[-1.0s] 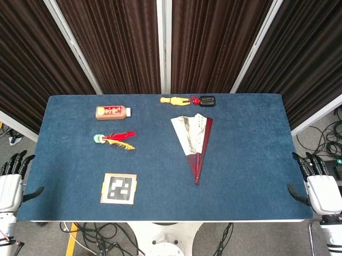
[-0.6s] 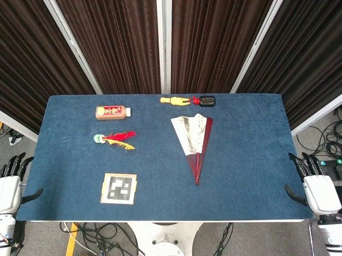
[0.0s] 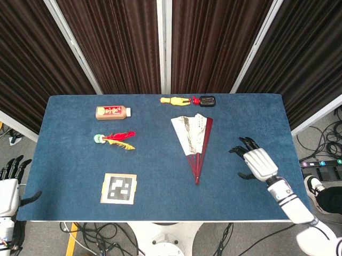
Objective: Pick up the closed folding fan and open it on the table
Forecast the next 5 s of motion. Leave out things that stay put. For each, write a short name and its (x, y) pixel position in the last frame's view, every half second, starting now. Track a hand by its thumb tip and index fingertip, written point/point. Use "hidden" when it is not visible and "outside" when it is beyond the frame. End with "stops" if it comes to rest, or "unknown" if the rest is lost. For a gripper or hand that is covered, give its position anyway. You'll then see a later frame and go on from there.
folding paper fan with red ribs: (193, 140) (193, 140) (193, 140) (190, 138) (201, 136) (198, 141) (182, 146) (170, 148) (164, 145) (162, 144) (161, 143)
left robot hand: (41, 191)/(32, 159) (40, 193)/(29, 161) (40, 194)/(29, 162) (41, 193)/(30, 161) (47, 183)/(36, 151) (67, 167)/(56, 132) (99, 162)/(94, 127) (129, 160)/(129, 127) (144, 156)/(146, 130) (147, 150)/(149, 136) (138, 147)/(140, 138)
right robot hand: (238, 173)/(229, 151) (211, 158)/(205, 140) (205, 153)/(199, 140) (201, 151)/(195, 141) (202, 145)/(195, 136) (198, 146)/(194, 138) (189, 149)/(188, 142) (180, 150)/(178, 143) (175, 148)/(173, 141) (173, 146)/(172, 140) (180, 146)/(178, 140)

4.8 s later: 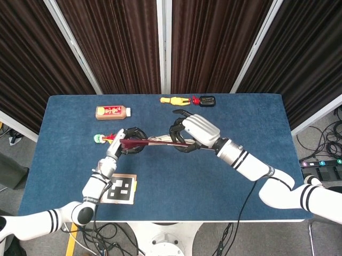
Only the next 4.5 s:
folding paper fan with red ribs: (163, 143) (159, 142) (158, 141) (173, 141) (183, 141) (190, 141) (197, 140) (201, 145) (199, 152) (200, 154)
left robot hand: (143, 147)/(146, 139) (129, 147)/(130, 138) (115, 144)/(117, 134) (117, 145)/(122, 130) (124, 148)/(128, 125) (126, 150)/(130, 120) (126, 149)/(128, 115) (121, 147)/(123, 112) (107, 147)/(106, 110) (90, 146)/(83, 110)
right robot hand: (175, 146)/(173, 140) (188, 147)/(186, 140) (197, 152)/(192, 144) (204, 156)/(198, 148) (210, 156)/(204, 146) (211, 157)/(205, 147) (216, 159)/(210, 148) (226, 164)/(218, 148) (245, 171)/(234, 143) (259, 174)/(251, 140)

